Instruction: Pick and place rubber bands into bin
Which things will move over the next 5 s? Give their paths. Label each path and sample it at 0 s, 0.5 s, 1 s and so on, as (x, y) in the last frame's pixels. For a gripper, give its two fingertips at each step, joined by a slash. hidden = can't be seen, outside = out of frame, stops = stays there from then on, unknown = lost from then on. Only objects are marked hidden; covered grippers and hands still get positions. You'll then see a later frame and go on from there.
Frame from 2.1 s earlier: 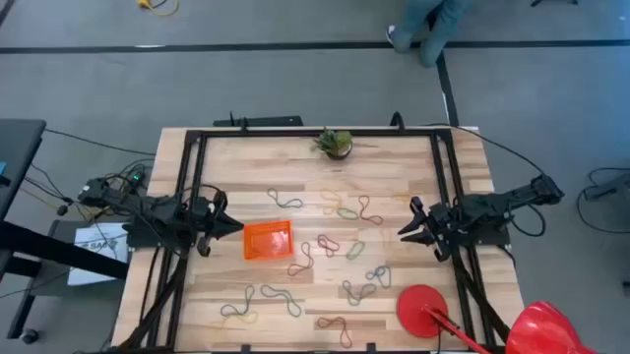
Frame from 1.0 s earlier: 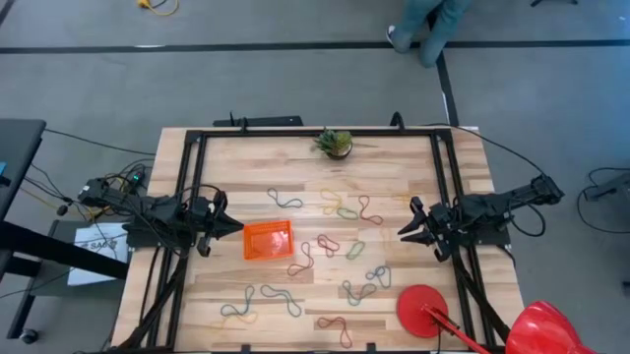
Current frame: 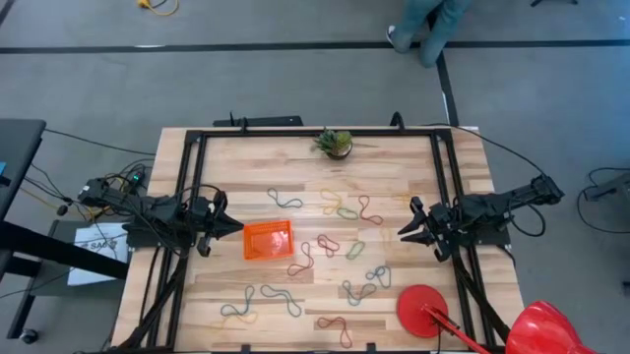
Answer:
robot's left gripper: (244, 226)/(243, 228) (244, 226)/(243, 228) (244, 226)/(243, 228) (244, 222)/(243, 223) (244, 223)/(244, 224) (244, 219)/(244, 220) (244, 221)/(244, 222) (244, 222)/(244, 223) (242, 197)/(242, 198) (227, 175)/(227, 176) (227, 176)/(228, 177)
robot's right gripper: (400, 240)/(398, 235) (400, 240)/(398, 235) (400, 240)/(398, 235) (400, 240)/(398, 235) (400, 240)/(398, 235) (400, 240)/(398, 235) (400, 239)/(398, 234) (403, 223)/(402, 217) (400, 191)/(400, 186) (362, 204)/(364, 199) (350, 202)/(352, 198)

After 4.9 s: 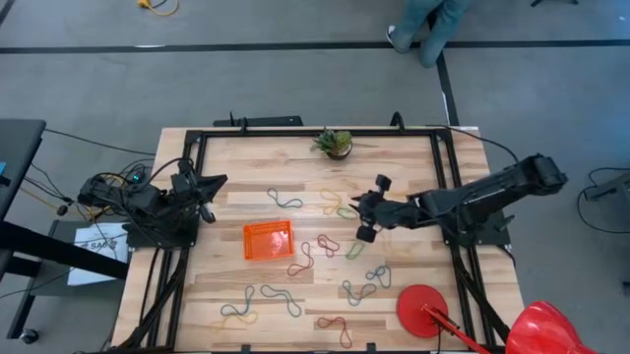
yellow rubber band: (404, 201) hidden (404, 201) (404, 201) (402, 200) (397, 197) (393, 195) (353, 207) (291, 230) (279, 235) (279, 237)
robot's right gripper: (349, 204)/(351, 200) (352, 196)/(353, 192) (394, 187)/(398, 185) (408, 196)/(411, 194) (408, 194)/(411, 192) (411, 195)/(413, 193) (391, 189)/(392, 189) (321, 184)/(321, 184) (268, 211)/(268, 211) (272, 228)/(272, 227) (277, 230)/(279, 224)

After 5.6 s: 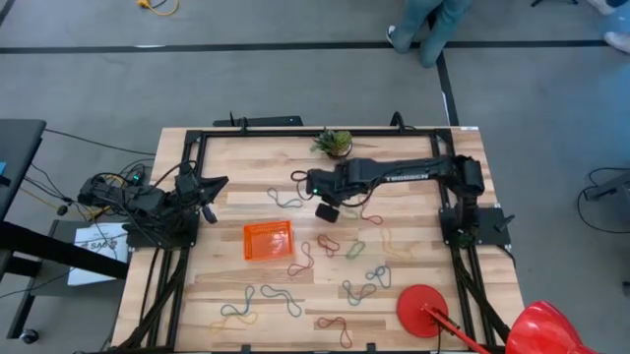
yellow rubber band: hidden hidden hidden hidden (332, 202) hidden hidden hidden (326, 207) (306, 216) (290, 224)
robot's left gripper: (228, 177)/(229, 179) (228, 177)/(229, 179) (228, 177)/(229, 179) (228, 177)/(229, 179) (233, 190)/(233, 191) (232, 187)/(233, 189) (233, 188)/(233, 189) (233, 188)/(233, 189) (233, 188)/(233, 189) (235, 192)/(235, 194) (250, 206)/(251, 216)
robot's right gripper: (329, 195)/(332, 190) (334, 200)/(337, 196) (336, 201)/(339, 197) (330, 199)/(330, 199) (295, 201)/(295, 201) (337, 195)/(339, 193) (335, 199)/(341, 192) (333, 203)/(338, 198) (333, 198)/(333, 198) (298, 197)/(298, 197) (274, 212)/(274, 212)

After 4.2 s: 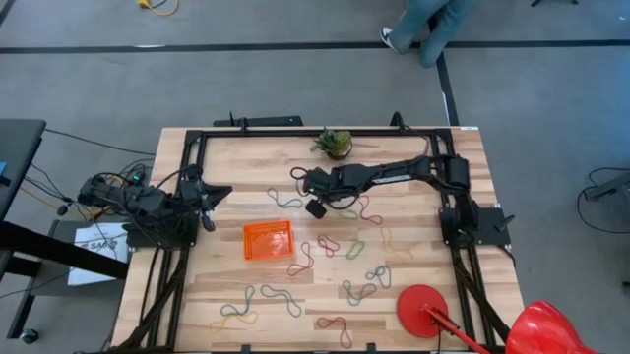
yellow rubber band: (326, 207) (293, 222) (288, 225) (282, 227) (277, 230) (278, 235) (279, 239) stops
robot's left gripper: (232, 187)/(233, 188) (242, 202)/(243, 205) (253, 205)/(254, 216) (259, 205)/(261, 217) (261, 212)/(261, 213) (260, 213)/(260, 213) (268, 239)/(268, 239) (272, 232)/(272, 235) (268, 249)/(266, 256) (238, 291)/(235, 297) (249, 303)/(247, 309)
robot's right gripper: (321, 194)/(322, 193) (284, 209)/(284, 209) (272, 212)/(272, 212) (267, 212)/(267, 212) (267, 212)/(267, 212) (274, 219)/(275, 217) stops

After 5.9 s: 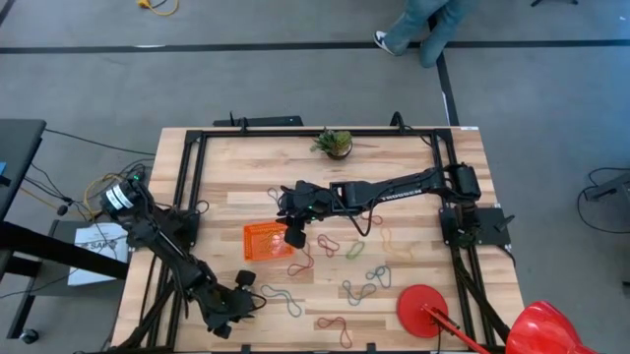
yellow rubber band: (234, 320) (234, 320) (234, 318) hidden hidden hidden (268, 243) stops
robot's left gripper: (257, 311)/(255, 317) (254, 308)/(252, 313) (260, 309)/(260, 309) (260, 251)/(260, 251) (273, 233)/(273, 233) (275, 232)/(275, 235) (272, 251)/(271, 259) (231, 214)/(233, 222) (235, 223)/(237, 230) (238, 233)/(239, 240) (239, 231)/(239, 239)
robot's right gripper: (276, 221)/(278, 216) (276, 221)/(278, 216) (276, 221)/(278, 216) (276, 221)/(278, 216) (276, 221)/(278, 216) (277, 221)/(278, 216) (276, 221)/(277, 216) (286, 236)/(287, 231) (354, 237)/(357, 233) (395, 227)/(398, 223) (379, 231)/(383, 228)

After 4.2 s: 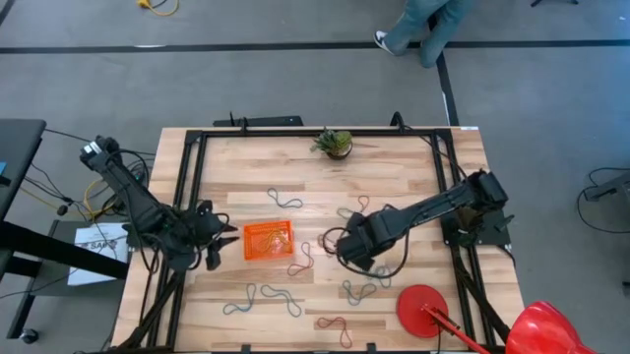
yellow rubber band: (395, 245) (395, 245) (395, 245) (395, 245) (395, 245) hidden hidden hidden (279, 243) stops
robot's right gripper: (373, 238)/(376, 234) (396, 219)/(399, 215) (381, 238)/(385, 235) (389, 249)/(392, 245) (390, 247)/(392, 244) (365, 231)/(366, 231) (287, 231)/(287, 231) (267, 231)/(267, 231) (278, 245)/(278, 245) (278, 239)/(278, 237) (281, 245)/(283, 238)

